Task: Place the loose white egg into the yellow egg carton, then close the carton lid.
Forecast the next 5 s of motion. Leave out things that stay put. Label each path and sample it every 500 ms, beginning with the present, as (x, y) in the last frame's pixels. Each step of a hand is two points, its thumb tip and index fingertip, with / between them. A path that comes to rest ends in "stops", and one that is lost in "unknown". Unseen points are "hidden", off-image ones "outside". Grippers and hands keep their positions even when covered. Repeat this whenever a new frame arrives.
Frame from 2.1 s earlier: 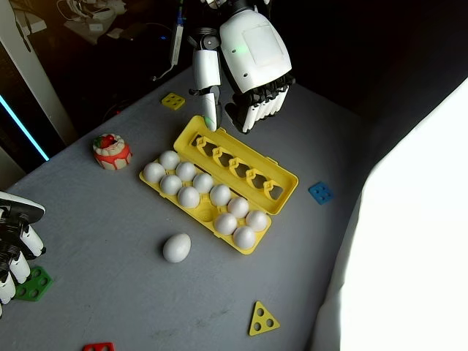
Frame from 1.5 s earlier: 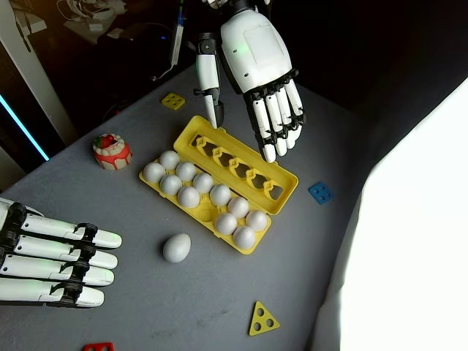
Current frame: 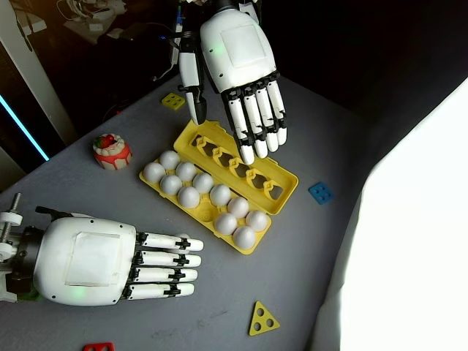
white egg: (177, 248) (177, 248) hidden hidden hidden hidden (178, 245) (183, 242) (192, 231) (203, 214) (206, 205)
left robot hand: (121, 233)/(203, 245) (146, 236)/(214, 249) (159, 235)/(221, 243) (160, 235)/(218, 243) (162, 235)/(213, 243) (165, 234)/(205, 244) (169, 232)/(202, 244) (174, 227)/(204, 243) (184, 216)/(213, 233) (196, 199)/(224, 216) (200, 190)/(225, 206)
right robot hand: (199, 124)/(249, 164) (201, 123)/(254, 158) (206, 120)/(260, 156) (209, 117)/(262, 151) (212, 114)/(264, 148) (214, 117)/(263, 150) (214, 118)/(262, 152) (213, 119)/(262, 152) (215, 119)/(264, 152) (217, 119)/(268, 152) (216, 117)/(269, 151)

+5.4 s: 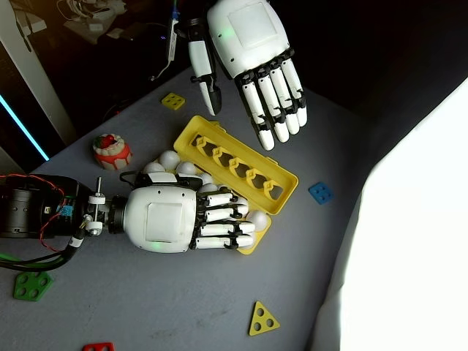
white egg: (208, 198) (209, 201) (207, 211) stops
left robot hand: (203, 182)/(227, 199) (206, 182)/(230, 199) (206, 175)/(244, 197) (198, 170)/(257, 211) (171, 215)/(228, 265) (113, 234)/(163, 282) (71, 249)/(124, 304) (70, 253)/(121, 310) (71, 249)/(123, 303) (71, 246)/(125, 300) (72, 243)/(127, 296)
right robot hand: (214, 116)/(269, 150) (213, 116)/(266, 151) (209, 117)/(264, 151) (214, 118)/(269, 150) (232, 120)/(284, 146) (249, 127)/(288, 146) (255, 131)/(280, 145) (249, 139)/(270, 150) (240, 148)/(260, 156) (241, 151)/(259, 158) (249, 149)/(265, 160)

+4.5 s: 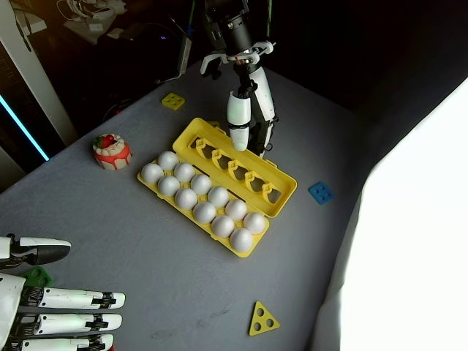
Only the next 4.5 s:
white egg: (204, 213) (204, 213) (202, 214) (197, 218) (192, 222) (191, 223) hidden hidden hidden hidden
yellow egg carton: (217, 187) (217, 187) (216, 188) (214, 192) (206, 199) (200, 207) (197, 210) stops
left robot hand: (71, 246)/(125, 300) (72, 243)/(127, 296) (72, 242)/(127, 295) (72, 241)/(129, 293) stops
right robot hand: (241, 151)/(259, 158) (249, 149)/(265, 160) (240, 152)/(258, 159) (235, 153)/(254, 164) (205, 150)/(233, 172) (152, 148)/(188, 175) (111, 150)/(150, 180) (103, 150)/(146, 183) (112, 147)/(158, 183) (120, 144)/(170, 183)

